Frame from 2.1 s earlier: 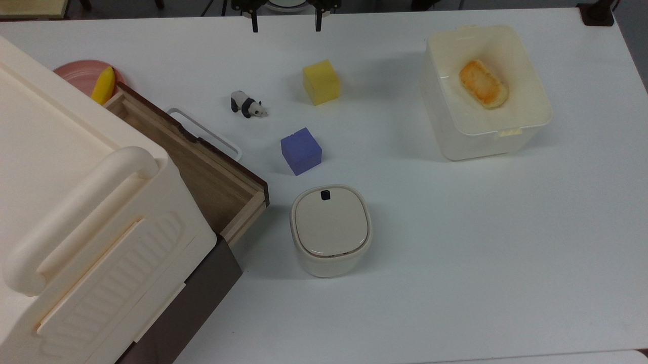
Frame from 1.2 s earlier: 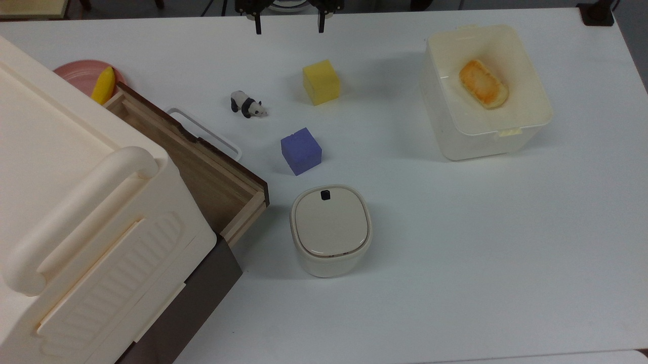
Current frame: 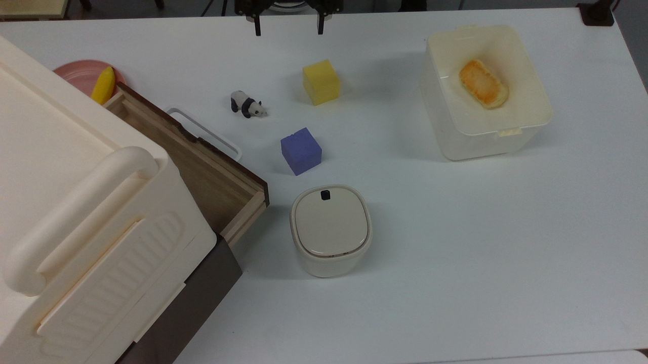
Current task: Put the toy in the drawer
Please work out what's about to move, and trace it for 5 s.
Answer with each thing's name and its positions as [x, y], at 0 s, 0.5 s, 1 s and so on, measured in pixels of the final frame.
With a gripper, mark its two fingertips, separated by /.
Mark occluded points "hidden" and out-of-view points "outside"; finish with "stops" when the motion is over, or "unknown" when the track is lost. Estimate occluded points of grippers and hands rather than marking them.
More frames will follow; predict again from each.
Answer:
gripper: [260, 30]/[317, 29] [257, 32]/[313, 31] [254, 65]/[302, 65] [247, 61]/[289, 62] [222, 70]/[264, 72] [207, 89]/[245, 84] [211, 93]/[243, 80] [216, 99]/[245, 82] [237, 108]/[266, 87] stops

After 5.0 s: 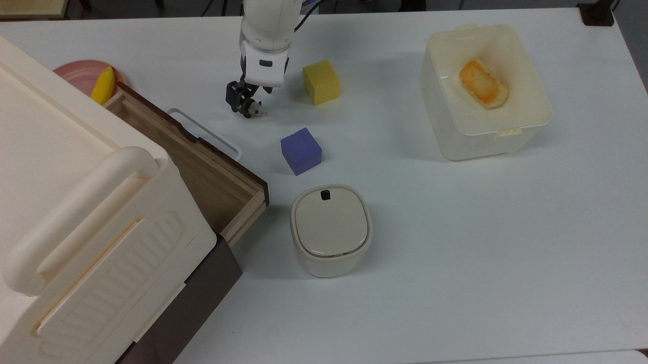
black and white panda toy: [247, 104] [250, 101] [251, 101] [257, 58] [228, 78] [188, 119] hidden hidden hidden hidden hidden
gripper: [240, 109]/[266, 91] [246, 106]/[259, 98] [244, 105]/[257, 98] [249, 60]/[267, 54] [219, 64]/[241, 60] [157, 126]/[182, 124] [116, 146]/[143, 144] [133, 155]/[158, 152] [127, 151]/[170, 146] [146, 142]/[188, 135] [189, 38]/[242, 31]

